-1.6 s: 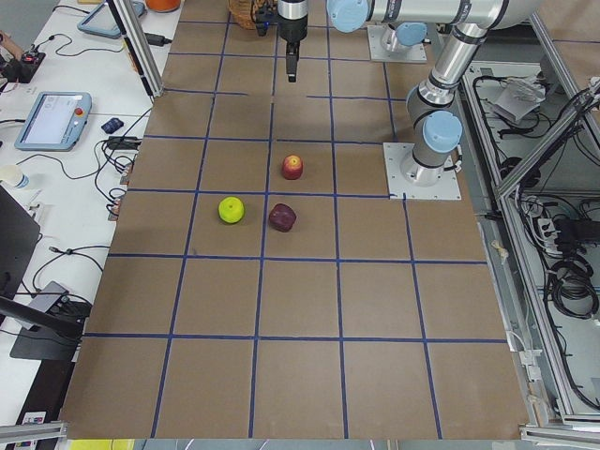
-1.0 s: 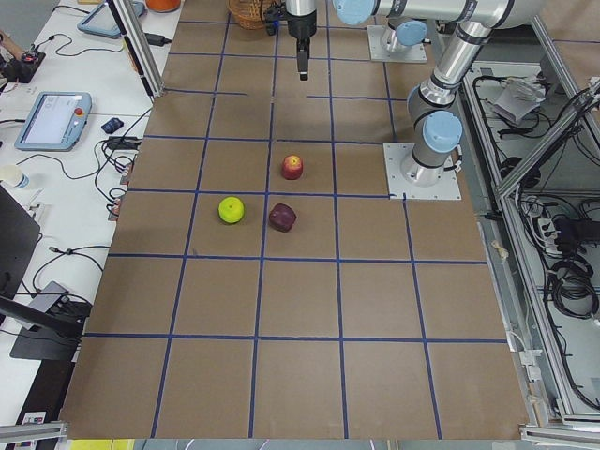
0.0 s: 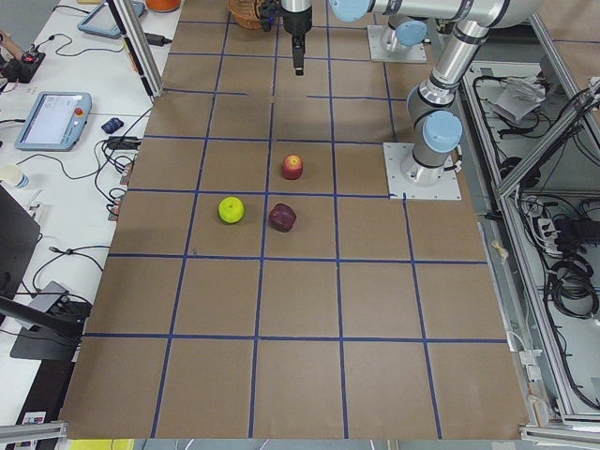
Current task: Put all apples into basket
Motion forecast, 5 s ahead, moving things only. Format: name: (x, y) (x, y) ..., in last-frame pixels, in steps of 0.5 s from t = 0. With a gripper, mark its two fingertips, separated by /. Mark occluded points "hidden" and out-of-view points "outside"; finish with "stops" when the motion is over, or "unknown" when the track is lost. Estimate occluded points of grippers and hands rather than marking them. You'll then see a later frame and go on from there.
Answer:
red-yellow apple: (292, 167) (292, 167) (292, 167) (292, 167) (292, 167) (292, 167) (279, 141) (264, 109) (261, 92) stops
robot's left gripper: (299, 75)/(300, 55) (293, 87)/(294, 67) (281, 120)/(282, 99) (282, 149)/(283, 127) (286, 167)/(287, 145) (295, 174)/(295, 153) (290, 175)/(291, 159) (265, 117)/(265, 101) (261, 92)/(260, 77) (265, 95)/(265, 81) (250, 97)/(251, 78)

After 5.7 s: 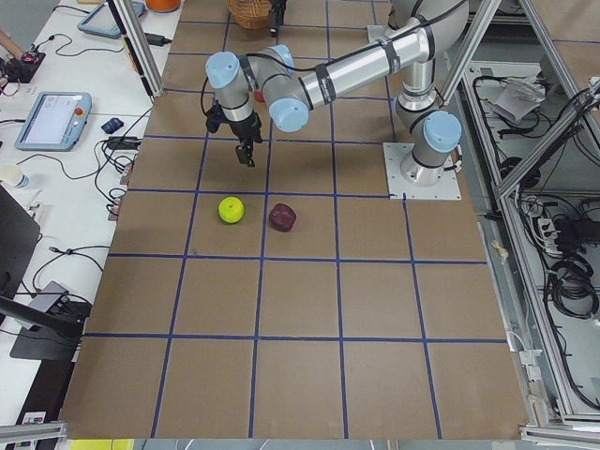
red-yellow apple: (263, 91) (263, 91) (263, 91) (263, 91) (261, 73) (257, 48) (253, 22) hidden hidden hidden hidden
dark red apple: (282, 217) (282, 217) (282, 217) (282, 217) (282, 215) (282, 211) (282, 207) (274, 157) (267, 112) (265, 93) (262, 91)
robot's left gripper: (252, 165)/(259, 143) (265, 203)/(274, 179) (269, 215)/(280, 192) (274, 219)/(284, 196) (278, 221)/(289, 198) (277, 224)/(287, 202) (276, 216)/(284, 198) (267, 168)/(272, 150) (262, 115)/(266, 100) (265, 96)/(266, 81) (266, 96)/(266, 82)
robot's right gripper: (275, 38)/(281, 26) (271, 67)/(278, 55) (266, 83)/(276, 72) (261, 94)/(272, 82) (262, 99)/(271, 89) (257, 83)/(267, 73) (251, 33)/(260, 23) (256, 2)/outside outside stops

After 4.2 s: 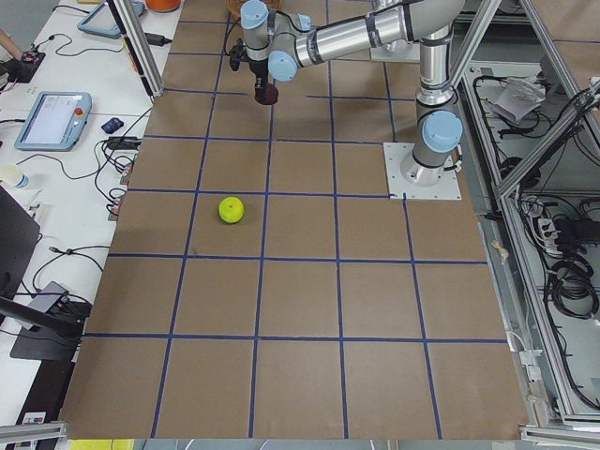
dark red apple: (266, 94) (263, 92) (261, 91) (267, 93) (268, 94) (268, 94) (268, 94) (268, 94) (268, 94) (264, 64) (260, 28)
green apple: (232, 210) (232, 210) (232, 210) (232, 210) (232, 210) (232, 210) (232, 210) (233, 209) (233, 208) (236, 182) (238, 149)
robot's left gripper: (263, 102)/(265, 87) (265, 95)/(266, 80) (262, 93)/(260, 75) (231, 95)/(228, 72) (212, 155)/(217, 131) (208, 207)/(214, 183) (218, 225)/(221, 201) (221, 224)/(223, 200) (231, 221)/(230, 197) (233, 220)/(234, 198) (228, 183)/(231, 162)
robot's right gripper: outside outside outside outside (260, 16)/(260, 3) (267, 59)/(267, 46) (262, 90)/(264, 77) (265, 96)/(267, 82) (267, 100)/(269, 86) (265, 91)/(268, 80) (256, 35)/(261, 25)

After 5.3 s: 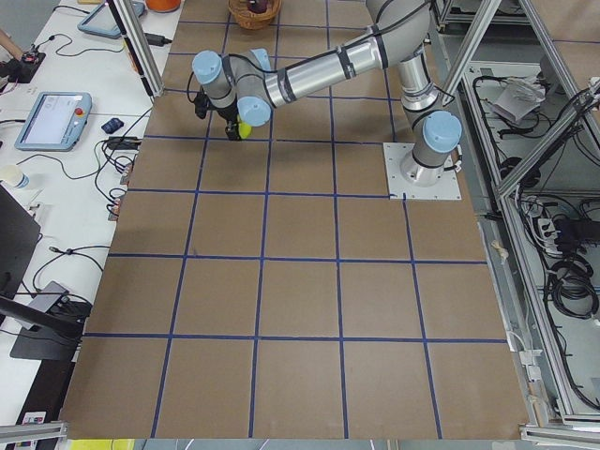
green apple: (240, 128) (255, 95) (262, 84) (263, 85) (265, 87) (265, 87) (265, 87) (265, 87) (265, 87) (265, 87) (262, 70)
robot's left gripper: (240, 138)/(241, 118) (252, 95)/(252, 78) (266, 98)/(265, 83) (262, 94)/(260, 77) (252, 93)/(252, 75) (261, 80)/(265, 59) (273, 73)/(276, 53) (276, 78)/(279, 59) (276, 83)/(277, 64) stops
robot's right gripper: (255, 8)/outside (256, 1)/outside (258, 5)/outside outside outside (260, 19)/(262, 7) (267, 57)/(272, 44) (261, 83)/(268, 71) (261, 91)/(268, 78) (262, 91)/(269, 78) (264, 97)/(270, 84)

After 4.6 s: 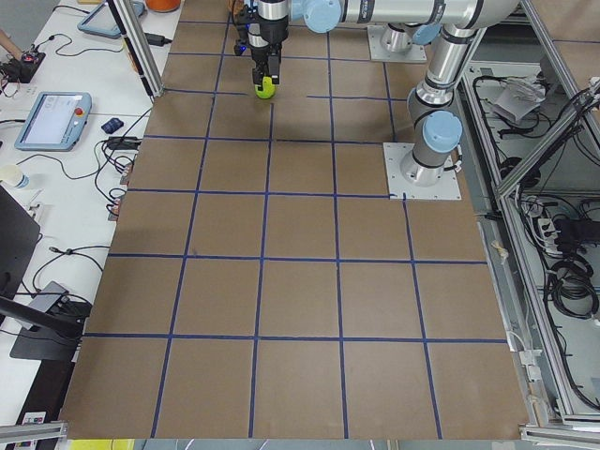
green apple: (265, 87) (260, 64) (255, 40) hidden hidden hidden hidden hidden hidden hidden hidden
robot's right gripper: (263, 94)/(270, 81) (263, 95)/(269, 83) (255, 65)/(263, 54) (253, 14)/(258, 3) (254, 4)/outside (258, 12)/(260, 3) (260, 12)/(261, 1) outside outside outside outside

